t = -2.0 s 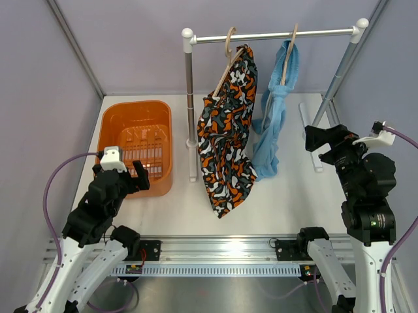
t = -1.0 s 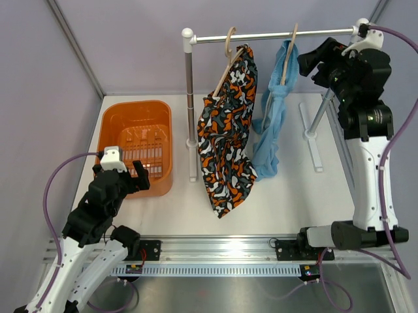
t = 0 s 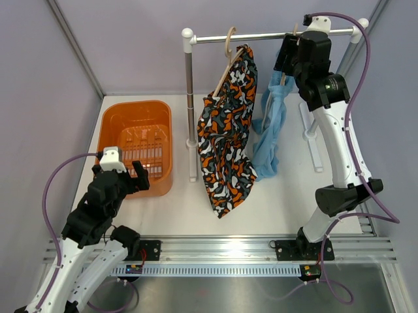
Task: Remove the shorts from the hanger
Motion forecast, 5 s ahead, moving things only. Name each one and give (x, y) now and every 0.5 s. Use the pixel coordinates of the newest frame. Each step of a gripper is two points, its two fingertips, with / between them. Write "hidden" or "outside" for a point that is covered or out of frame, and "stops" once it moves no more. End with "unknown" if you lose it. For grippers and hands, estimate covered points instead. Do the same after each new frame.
light blue shorts: (273, 114) (273, 114) (274, 114) (277, 113) (285, 128) (291, 192) (290, 195) (289, 195) (290, 194) stops
beige hanger: (287, 67) (288, 67) (289, 67) (294, 68) (305, 86) (307, 150) (303, 153) (302, 152) (302, 149) (301, 148) (300, 147)
robot's left gripper: (121, 173)/(146, 170) (121, 173)/(146, 170) (121, 173)/(146, 170) (121, 173)/(147, 170) (123, 170)/(148, 168) (144, 142)/(166, 145) (220, 126)/(244, 140) (259, 127)/(284, 139) (269, 137)/(291, 146) (273, 142)/(286, 148) (266, 123)/(266, 123)
robot's right gripper: (280, 58)/(299, 61) (281, 59)/(296, 61) (288, 59)/(289, 59) (293, 60)/(294, 61) (302, 83)/(303, 84) (301, 144)/(302, 144) (296, 148)/(297, 149) stops

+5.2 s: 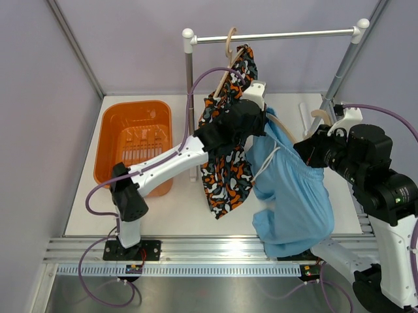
light blue shorts: (292, 192) (294, 194) (294, 195) (291, 202) (283, 218) (274, 233) (181, 168) (95, 114) (87, 128) (120, 131) (153, 133)
beige hanger: (299, 146) (300, 149) (300, 149) (300, 142) (299, 132) (298, 122) (303, 116) (304, 117) (300, 120) (298, 123) (297, 126)
robot's left gripper: (265, 118)/(265, 118) (263, 131)/(263, 131) (263, 133)/(263, 133) (265, 136)/(265, 136) (279, 183)/(279, 183) (264, 247)/(264, 248) (167, 98)/(167, 98) (6, 28)/(6, 28) (32, 46)/(32, 46) (100, 55)/(100, 55) (137, 42)/(137, 42)
robot's right gripper: (296, 145)/(297, 145) (300, 149)/(301, 149) (300, 148)/(301, 148) (306, 137)/(307, 137) (308, 124)/(309, 124) (302, 97)/(303, 98) (308, 93)/(310, 93) (310, 93)/(312, 93) (303, 96)/(305, 96) (301, 98)/(302, 98) (299, 101)/(300, 102)

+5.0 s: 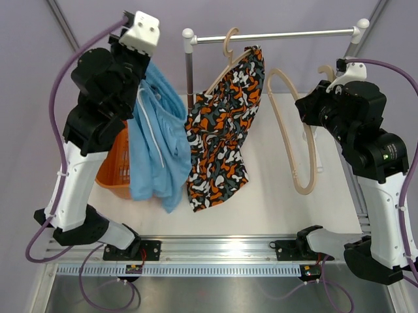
light blue shorts: (155, 134) (132, 106) (134, 127) (142, 148) stops
beige hanger: (297, 127) (294, 128) (292, 129) (292, 126) (298, 103) (303, 80) (296, 71) stops
robot's left gripper: (133, 39)/(133, 39) outside (104, 58)/(106, 58) (121, 109)/(144, 99) (142, 120)/(164, 116) (140, 139)/(162, 139) (139, 145)/(162, 147) (141, 150)/(163, 152) (137, 154)/(160, 156) (134, 155)/(157, 156) (133, 155)/(157, 156)
robot's right gripper: (299, 102)/(300, 102) (295, 103)/(296, 103) (293, 105)/(294, 105) (290, 105)/(291, 105) (294, 89)/(295, 89) (304, 60)/(305, 60) (298, 46)/(299, 46) (295, 51)/(296, 51) (296, 56)/(310, 58) (311, 60)/(330, 64) (242, 79)/(261, 79)

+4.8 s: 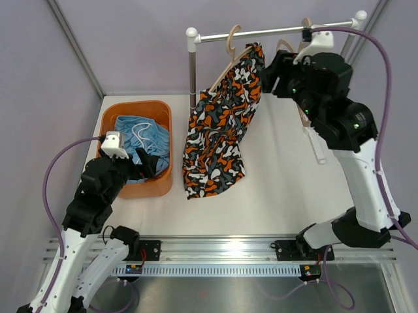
orange camouflage shorts: (221, 126) (221, 126) (221, 126) (224, 128) (228, 127) (233, 118) (246, 127) (256, 155) (259, 167) (262, 179) (263, 182)
beige hanger: (233, 70) (233, 70) (233, 70) (234, 68) (236, 67) (246, 63) (259, 72) (267, 101) (268, 122) (269, 142) (271, 147)
robot's left gripper: (133, 155)/(157, 156) (132, 155)/(156, 155) (132, 155)/(156, 156) (132, 155)/(156, 156) (132, 155)/(156, 156) (132, 155)/(156, 156) (133, 155)/(157, 156) (166, 141)/(188, 147) (225, 131)/(248, 139) (232, 126)/(256, 132) (234, 132)/(258, 137)
robot's right gripper: (261, 72)/(280, 73) (224, 74)/(246, 75) (219, 57)/(242, 61) (223, 60)/(239, 63) (235, 60)/(236, 60) (242, 59)/(242, 59) (257, 62)/(257, 62) (269, 112)/(269, 112) (263, 138)/(263, 138) (266, 141)/(266, 141) (268, 140)/(268, 140)

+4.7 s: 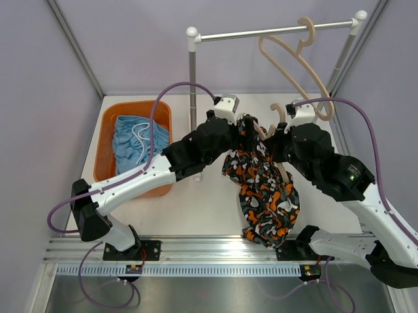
orange camouflage shorts: (263, 183) (263, 182) (264, 182) (265, 183) (265, 183) (265, 183) (265, 184) (266, 187) (269, 191) (268, 193) (263, 206)
beige hanger: (270, 147) (271, 147) (272, 146) (272, 147) (272, 148) (272, 148) (272, 148) (272, 147) (272, 147) (274, 138) (279, 114)
robot's left gripper: (233, 128)/(257, 133) (235, 133)/(258, 138) (234, 133)/(251, 136) (227, 132)/(250, 136) (226, 131)/(250, 136) (225, 131)/(249, 136) (235, 131)/(251, 134) (241, 119)/(241, 119) (239, 121)/(239, 121) (240, 138)/(240, 138) (259, 187)/(259, 187)
robot's right gripper: (267, 141)/(267, 141) (268, 140)/(268, 140) (270, 140)/(270, 140) (271, 141)/(271, 141) (271, 141)/(271, 141) (271, 142)/(271, 142) (271, 143)/(271, 143) (272, 143)/(272, 143) (274, 144)/(274, 144) (278, 138)/(278, 138) (275, 101)/(275, 101)

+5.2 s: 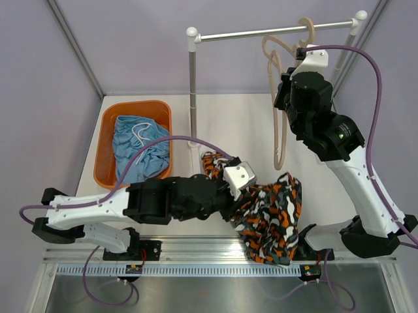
orange camouflage shorts: (261, 212) (199, 169) (122, 96) (119, 125) (127, 99) (144, 104) (149, 104) (149, 129) (151, 141) stops
beige hanger: (281, 104) (286, 104) (287, 114) (285, 127) (286, 129) (286, 129) (287, 131) (283, 135) (280, 139) (278, 142) (278, 142)
robot's left gripper: (252, 197)/(252, 197) (210, 143)/(210, 143) outside (126, 62)/(126, 62) (97, 18)/(97, 18) (128, 0)/(128, 0) (127, 9)/(127, 9) (106, 80)/(106, 80) (114, 143)/(114, 143) (115, 156)/(125, 136) (111, 131)/(126, 114)
robot's right gripper: (283, 86)/(283, 86) (284, 81)/(284, 81) (290, 92)/(290, 92) (284, 108)/(284, 108) (287, 109)/(287, 109) (287, 110)/(287, 110) (288, 112)/(288, 112) (284, 115)/(284, 115) (280, 119)/(280, 119) (276, 122)/(276, 122) (276, 122)/(276, 122)

